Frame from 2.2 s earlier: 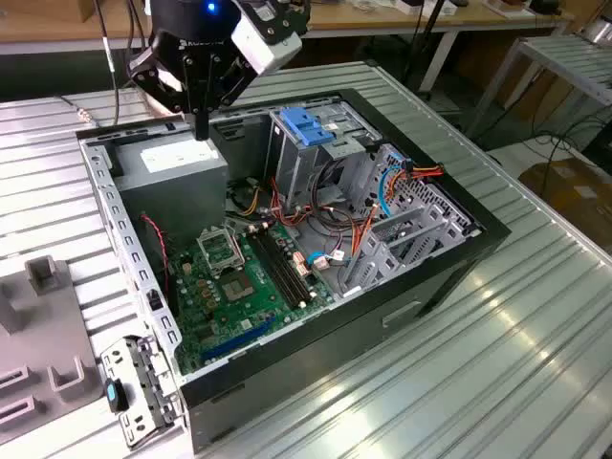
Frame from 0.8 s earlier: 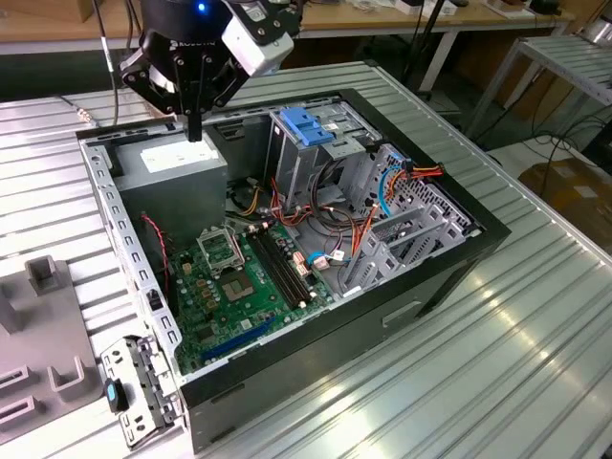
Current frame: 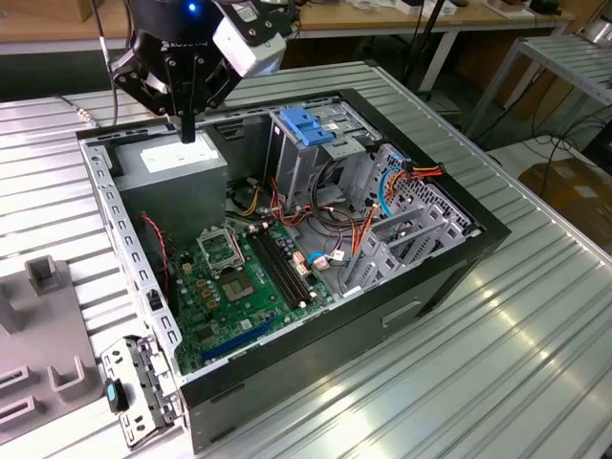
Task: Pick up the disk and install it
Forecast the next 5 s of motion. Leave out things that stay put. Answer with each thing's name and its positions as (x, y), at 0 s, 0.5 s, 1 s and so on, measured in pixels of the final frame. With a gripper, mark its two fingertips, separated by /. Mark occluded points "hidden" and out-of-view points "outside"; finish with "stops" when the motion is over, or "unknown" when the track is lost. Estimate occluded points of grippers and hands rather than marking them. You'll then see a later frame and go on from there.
gripper: (191, 140)/(190, 140) (188, 141)/(187, 141) (183, 142)/(182, 142) (178, 142)/(177, 142) (174, 143)/(173, 143) (169, 144)/(169, 144) (164, 145)/(163, 145) (158, 146)/(158, 146) (154, 147)/(154, 147) (150, 147)/(149, 148) (145, 148)/(144, 148)

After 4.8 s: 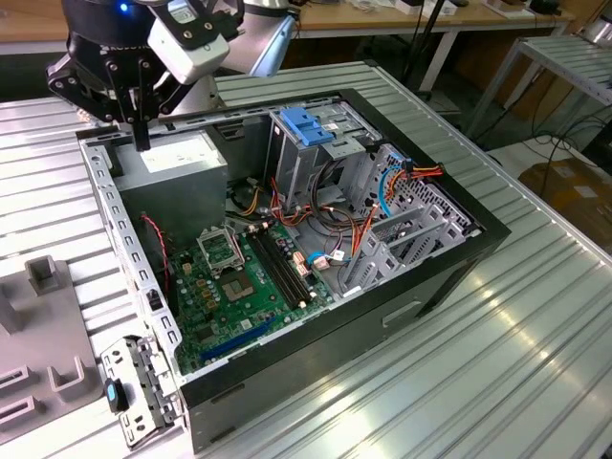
gripper: (146, 148)/(146, 148) (142, 149)/(141, 149) (136, 150)/(136, 150) (130, 150)/(130, 150) (125, 151)/(124, 151) (118, 152)/(118, 152) (112, 153)/(111, 153) (107, 154)/(107, 154) (103, 154)/(102, 154) (96, 155)/(96, 155) (91, 156)/(91, 156)

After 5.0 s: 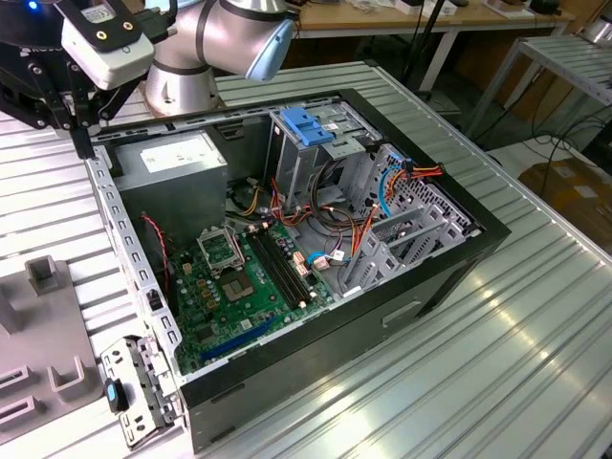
gripper: (91, 156)/(91, 156) (86, 157)/(86, 157) (80, 158)/(79, 158) (74, 159)/(74, 159) (69, 159)/(68, 160) (62, 160)/(61, 161) (55, 162)/(54, 162) (48, 163)/(47, 163) (40, 164)/(39, 164) (27, 164)/(27, 165) (17, 166)/(16, 166)

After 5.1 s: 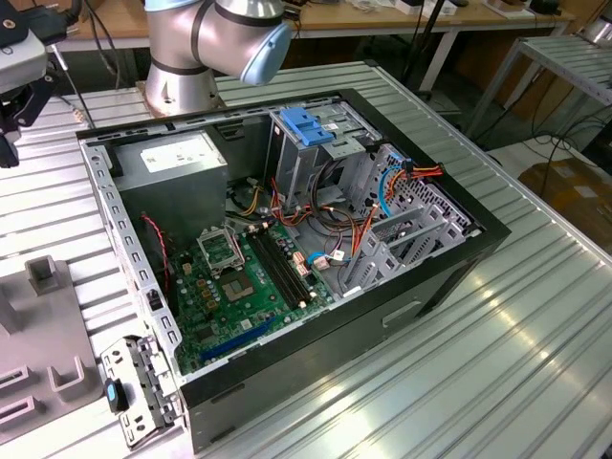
gripper: (15, 166)/(14, 166) (5, 167)/(4, 167) outside outside outside outside outside outside outside outside outside

